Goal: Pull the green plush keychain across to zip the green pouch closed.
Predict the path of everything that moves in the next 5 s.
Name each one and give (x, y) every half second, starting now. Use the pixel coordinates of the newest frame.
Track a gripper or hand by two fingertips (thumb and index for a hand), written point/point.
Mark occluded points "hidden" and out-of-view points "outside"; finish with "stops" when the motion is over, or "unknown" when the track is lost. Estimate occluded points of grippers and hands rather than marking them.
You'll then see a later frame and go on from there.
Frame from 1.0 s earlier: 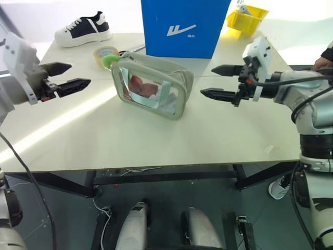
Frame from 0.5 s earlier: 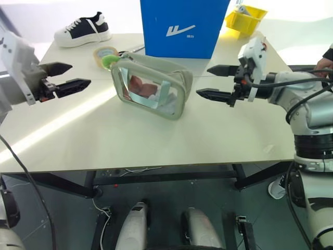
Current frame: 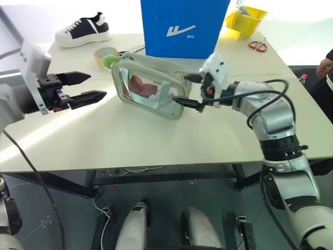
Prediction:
green pouch with clear window: (152, 85) (158, 91) (162, 99) (151, 102) (150, 102) (149, 102) stops
green plush keychain: (110, 61) (120, 72) (123, 87) (105, 86) (107, 76) (121, 68) (137, 80) (139, 80) (138, 78) (134, 77) (140, 80)
left gripper: (91, 76)/(107, 93) (91, 78)/(107, 94) (93, 80)/(109, 97) (97, 78)/(111, 93) (103, 71)/(110, 79) (119, 67)/(121, 70) (112, 64)/(126, 85) (109, 89)/(121, 103) (114, 96)/(115, 98) stops
right gripper: (184, 77)/(172, 98) (190, 85)/(186, 91) (201, 86)/(197, 90) (188, 92)/(185, 97) (188, 93)/(184, 99) (187, 94)/(183, 99) (185, 94)/(181, 99) (186, 93)/(182, 99) (177, 86)/(171, 100) (138, 66)/(134, 81) (146, 77)/(142, 82)
human hand: (317, 74)/(319, 79) (315, 74)/(317, 79) (313, 74)/(316, 79) (311, 73)/(314, 78) (309, 71)/(311, 77) (304, 69)/(307, 74) (309, 73)/(313, 79) (315, 75)/(318, 80) (304, 67)/(306, 71) (293, 66)/(297, 71) (303, 76)/(307, 81)

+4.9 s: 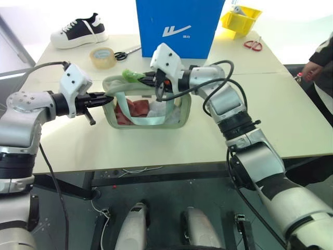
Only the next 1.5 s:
green plush keychain: (134, 77) (162, 93) (189, 109) (200, 114)
right gripper: (141, 74)/(137, 79) (164, 90)/(162, 95) (188, 106)/(186, 110) (199, 111)/(197, 115)

